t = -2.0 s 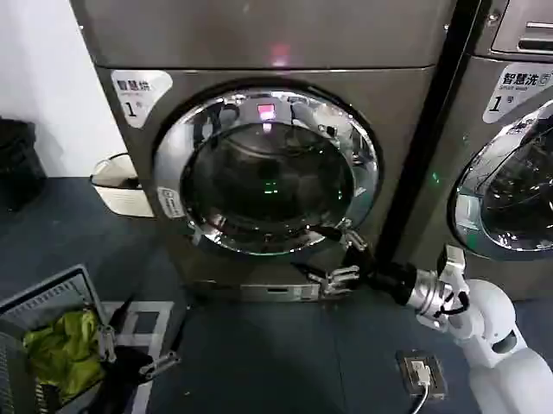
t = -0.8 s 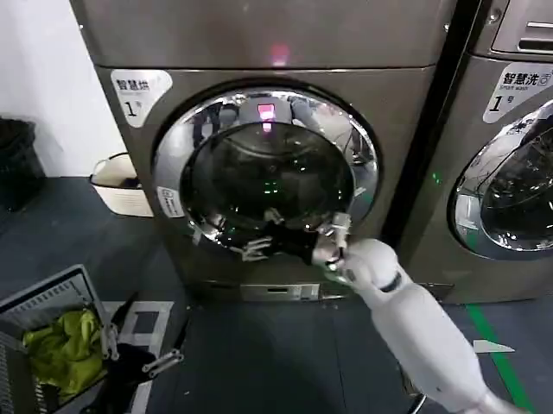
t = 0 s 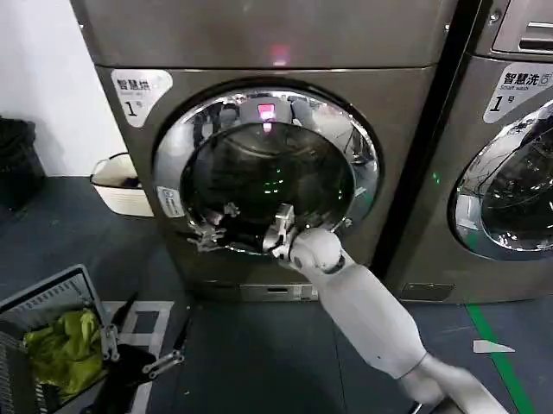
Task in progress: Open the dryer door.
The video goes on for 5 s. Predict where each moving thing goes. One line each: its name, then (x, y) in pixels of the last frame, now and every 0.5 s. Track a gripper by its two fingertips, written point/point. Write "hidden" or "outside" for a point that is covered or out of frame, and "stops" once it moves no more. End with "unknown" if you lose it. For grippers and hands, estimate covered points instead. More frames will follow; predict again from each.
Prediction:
round chrome and glass dryer door: (266, 171) (266, 171) (266, 172) (265, 173) (264, 179) (261, 191) (260, 208) (275, 236) (299, 257) (326, 269) (351, 278)
left gripper: (137, 291)/(189, 315) (136, 289)/(188, 314) (119, 279)/(172, 299) (102, 268)/(157, 285) (75, 249)/(131, 260) (62, 229)/(117, 241) (64, 226)/(116, 241) (109, 231)/(153, 253) (158, 236)/(197, 270) (193, 242)/(230, 284) (237, 257)/(271, 307)
right gripper: (198, 210)/(174, 232) (188, 206)/(164, 231) (185, 208)/(160, 234) (182, 210)/(156, 238) (177, 218)/(149, 248) (175, 241)/(147, 279) (192, 272)/(173, 324) (224, 311)/(226, 381) (264, 341)/(283, 412) (302, 362)/(335, 412) (361, 342)/(394, 394)

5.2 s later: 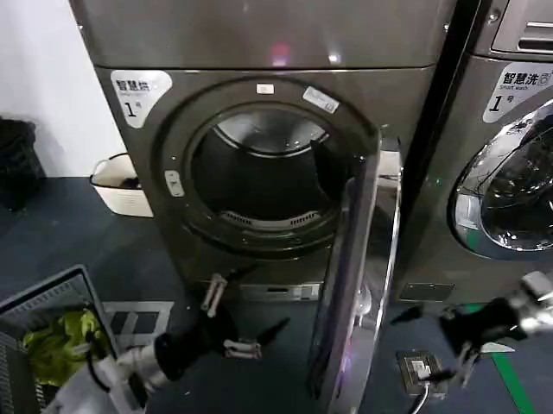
round chrome and glass dryer door: (360, 281) (391, 283) (422, 286) (442, 283) (454, 278) (470, 270) (485, 247) (491, 218) (491, 210) (492, 225) (492, 229)
left gripper: (257, 265)/(289, 319) (303, 272)/(333, 331) (349, 278)/(376, 344) (386, 279)/(411, 345) (418, 276)/(442, 340) (445, 262)/(470, 321) (458, 235)/(480, 285) (452, 215)/(472, 259) (445, 209)/(464, 251) (433, 219)/(455, 266) (369, 226)/(392, 272)

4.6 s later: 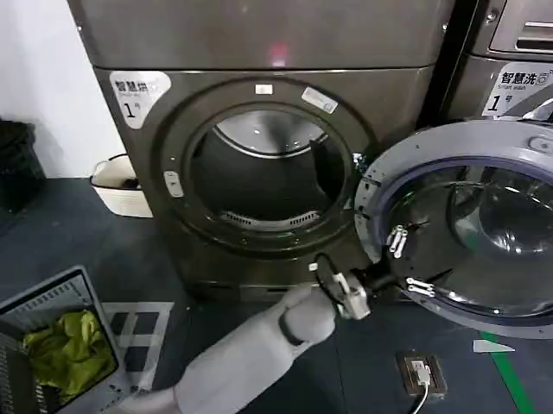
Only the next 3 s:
left gripper: (430, 222)/(453, 269) (354, 227)/(377, 273) (248, 266)/(276, 302) (157, 301)/(187, 329) (128, 320)/(142, 346) (99, 340)/(96, 363) (81, 351)/(69, 373)

